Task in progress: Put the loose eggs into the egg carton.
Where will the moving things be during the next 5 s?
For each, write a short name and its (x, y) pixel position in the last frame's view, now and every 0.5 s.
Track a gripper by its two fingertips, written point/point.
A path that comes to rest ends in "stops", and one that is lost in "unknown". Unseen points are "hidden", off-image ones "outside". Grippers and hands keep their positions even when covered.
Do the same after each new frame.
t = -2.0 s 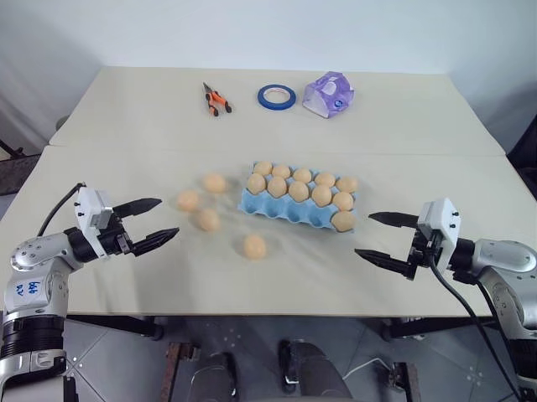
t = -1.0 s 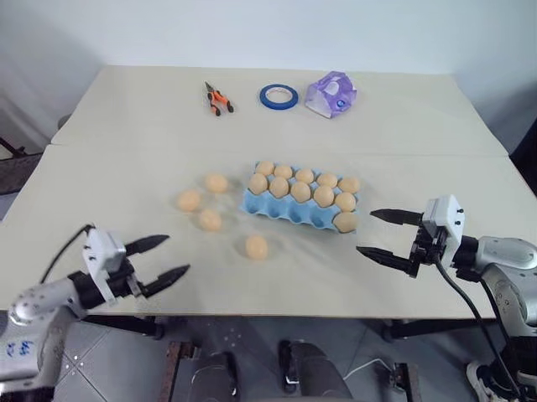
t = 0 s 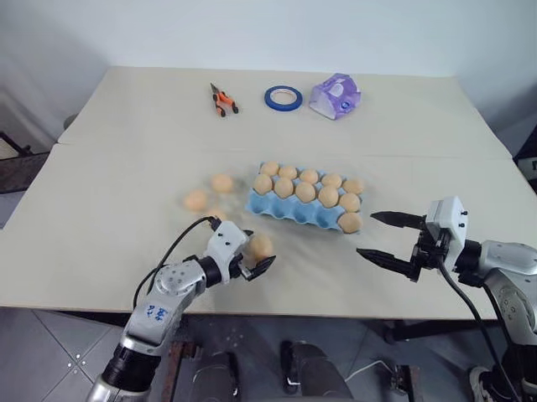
brown egg: (260, 247) (274, 234) (326, 203) (329, 216) stops
brown egg: (216, 219) (219, 219) (219, 218) (219, 218) hidden (219, 219) (221, 219) (218, 220) (235, 217) (274, 209) (317, 188)
left gripper: (253, 232)/(276, 255) (267, 227)/(288, 243) (317, 197)/(341, 212) (331, 199)/(352, 224) (313, 193)/(336, 224) (204, 226)/(227, 250) (175, 224)/(201, 247) (211, 204)/(237, 222) (228, 210)/(254, 227) (267, 206)/(288, 218) (310, 183)/(331, 196)
right gripper: (370, 215)/(356, 250) (377, 220)/(361, 253) (384, 222)/(365, 255) (392, 231)/(368, 262) (388, 223)/(368, 259) (372, 220)/(357, 258) (365, 215)/(353, 251) (364, 217)/(351, 253) (368, 219)/(354, 254) (377, 215)/(361, 250) (388, 222)/(368, 257)

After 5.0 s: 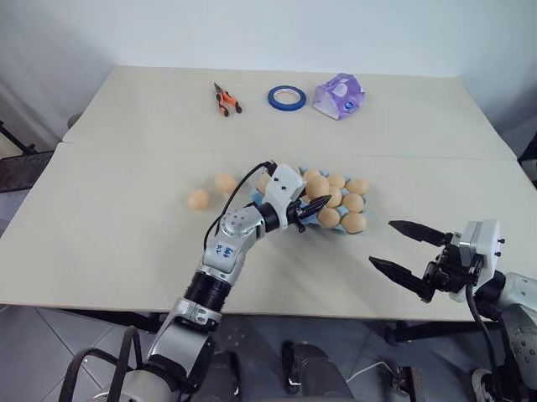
brown egg: (317, 188) (306, 212) stops
brown egg: (199, 199) (199, 199) (199, 199) (199, 200) (200, 200) (198, 199) (197, 200) (211, 180) (261, 175) (284, 193) (284, 204)
left gripper: (310, 183)/(331, 196) (312, 179)/(337, 206) (261, 203)/(281, 232) (197, 213)/(216, 242) (150, 211)/(174, 236) (179, 182)/(204, 204) (200, 185)/(219, 203) (215, 168)/(231, 181) (267, 164)/(281, 181) (294, 183)/(304, 202) (289, 177)/(304, 204)
right gripper: (388, 222)/(368, 257) (388, 221)/(368, 256) (385, 222)/(365, 257) (382, 221)/(364, 255) (378, 217)/(361, 252) (376, 216)/(360, 251) (377, 220)/(360, 254) (377, 221)/(360, 255) (378, 222)/(360, 255) (379, 229)/(360, 262) (379, 226)/(359, 259)

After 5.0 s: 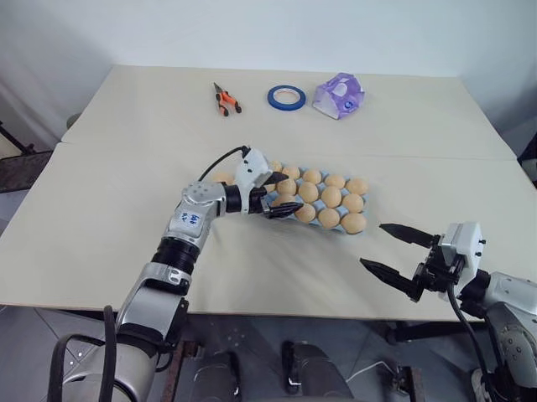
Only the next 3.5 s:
brown egg: (224, 183) (224, 183) (227, 183) (229, 183) (225, 182) (238, 171) (257, 184) (262, 203)
left gripper: (289, 177)/(304, 204) (199, 166)/(219, 193) (151, 190)/(174, 214) (197, 159)/(220, 182) (221, 167)/(243, 183) (242, 159)/(256, 174) (261, 164)/(273, 185) (263, 171)/(278, 197)

